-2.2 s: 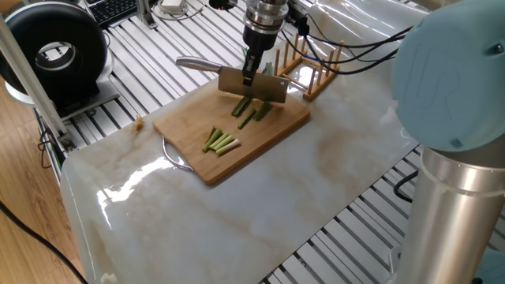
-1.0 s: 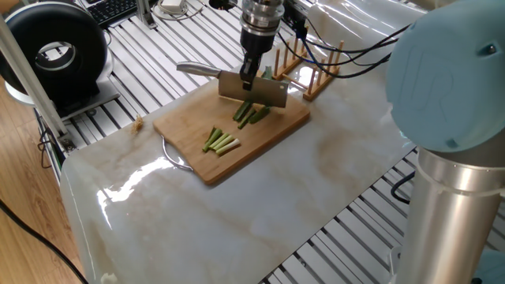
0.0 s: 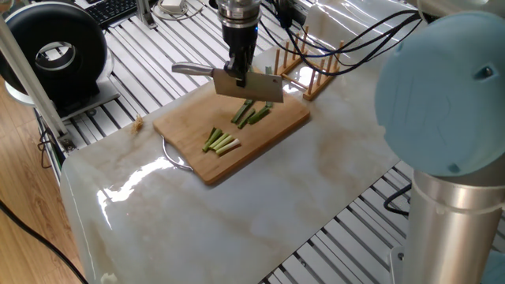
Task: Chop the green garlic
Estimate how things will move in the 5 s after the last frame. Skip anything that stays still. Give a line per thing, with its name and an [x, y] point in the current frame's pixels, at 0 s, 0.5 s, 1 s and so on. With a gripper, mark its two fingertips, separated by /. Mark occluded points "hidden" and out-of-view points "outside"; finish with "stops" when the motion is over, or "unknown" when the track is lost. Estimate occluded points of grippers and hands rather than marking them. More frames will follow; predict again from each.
steel cleaver: [237, 83] [234, 78] [223, 74] [225, 75] [229, 79] [231, 82] [233, 83] [237, 85] stops
gripper: [241, 85]/[241, 85] [238, 80]/[238, 80] [229, 78]/[229, 77] [228, 78]/[229, 78] [236, 82]/[236, 82] [236, 86]/[237, 85] [239, 87]/[239, 86] [242, 89]/[242, 88] stops

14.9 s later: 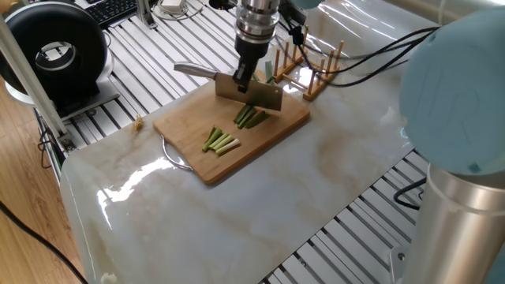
gripper: [242, 90]/[243, 90] [236, 93]/[237, 93] [247, 94]/[247, 93] [250, 96]/[250, 95] [251, 95]/[252, 94] [249, 94]/[249, 94] [242, 90]/[242, 90] [235, 89]/[236, 89] [240, 88]/[240, 88] stops

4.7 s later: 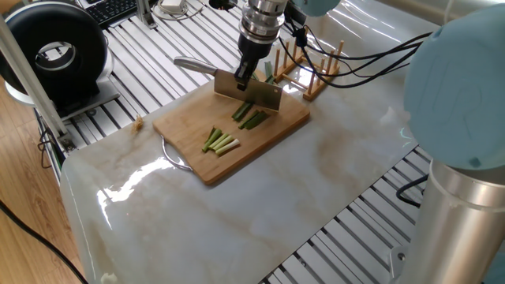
steel cleaver: [238, 84] [238, 84] [243, 85] [240, 84] [235, 82] [232, 80] [227, 76] [227, 75] [231, 76] [235, 77] [238, 78]
gripper: [241, 90]/[241, 89] [246, 89]/[246, 89] [247, 88]/[247, 88] [246, 85]/[246, 85] [238, 85]/[238, 85] [234, 84]/[234, 84] [229, 81]/[229, 81] [228, 79]/[229, 78] [231, 77]/[231, 76] [235, 80]/[235, 80] [240, 83]/[240, 82]

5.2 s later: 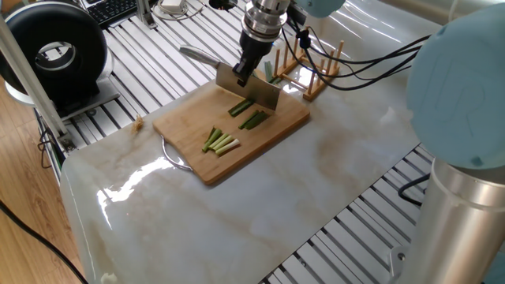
gripper: [241, 84]/[242, 83] [244, 85]/[244, 85] [237, 82]/[238, 82] [236, 80]/[236, 79] [236, 78]/[236, 77] [235, 79]/[235, 79] [235, 78]/[236, 78] [238, 75]/[239, 75] stops

